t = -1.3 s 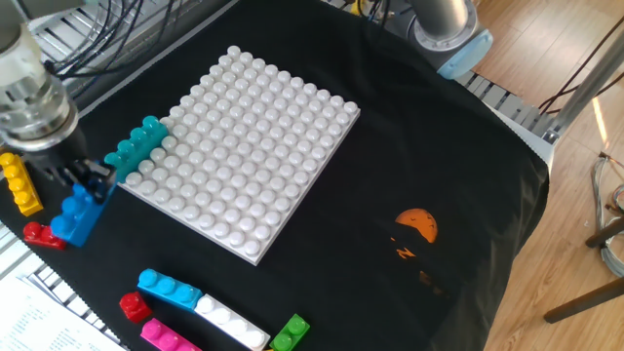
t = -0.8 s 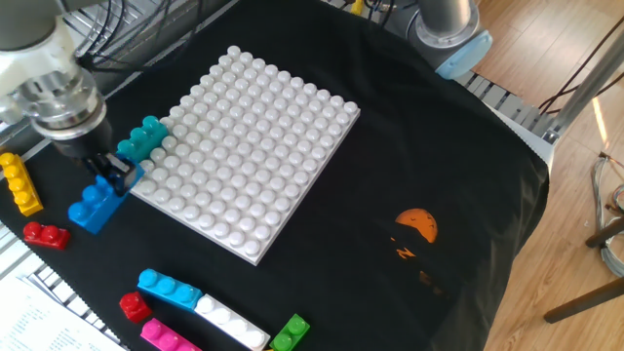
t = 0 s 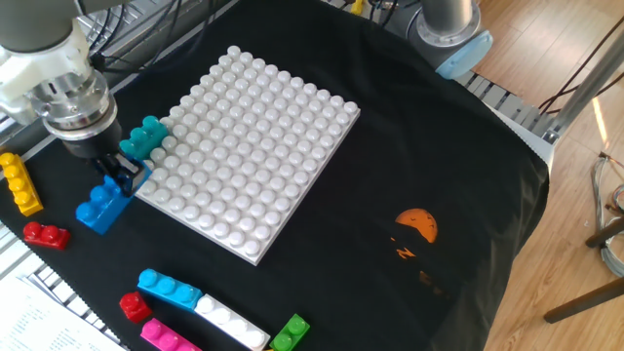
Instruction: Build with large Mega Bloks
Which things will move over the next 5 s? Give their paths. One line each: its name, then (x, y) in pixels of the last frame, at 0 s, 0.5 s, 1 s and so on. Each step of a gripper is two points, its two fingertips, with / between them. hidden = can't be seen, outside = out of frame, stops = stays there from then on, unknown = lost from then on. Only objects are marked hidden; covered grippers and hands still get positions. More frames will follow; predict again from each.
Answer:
blue four-stud block: (114, 196) (130, 182) (141, 172) (146, 168) (150, 166) (150, 166) (152, 165) (159, 163) (162, 166) stops
gripper: (124, 188)/(123, 188) (140, 171)/(140, 170) (150, 163)/(149, 163) (157, 161)/(156, 160) (160, 157)/(160, 157) (167, 155)/(167, 154) (169, 158)/(168, 157) (181, 166)/(160, 155) (184, 163)/(157, 152) (168, 157)/(166, 156) (162, 154)/(161, 153)

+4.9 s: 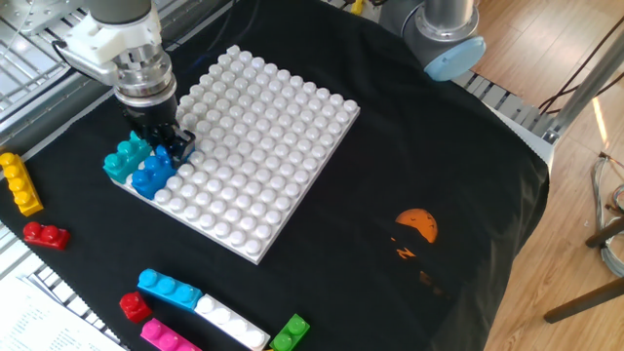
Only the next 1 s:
gripper: (184, 162)/(157, 152) (166, 156)/(165, 156) (161, 154)/(161, 154)

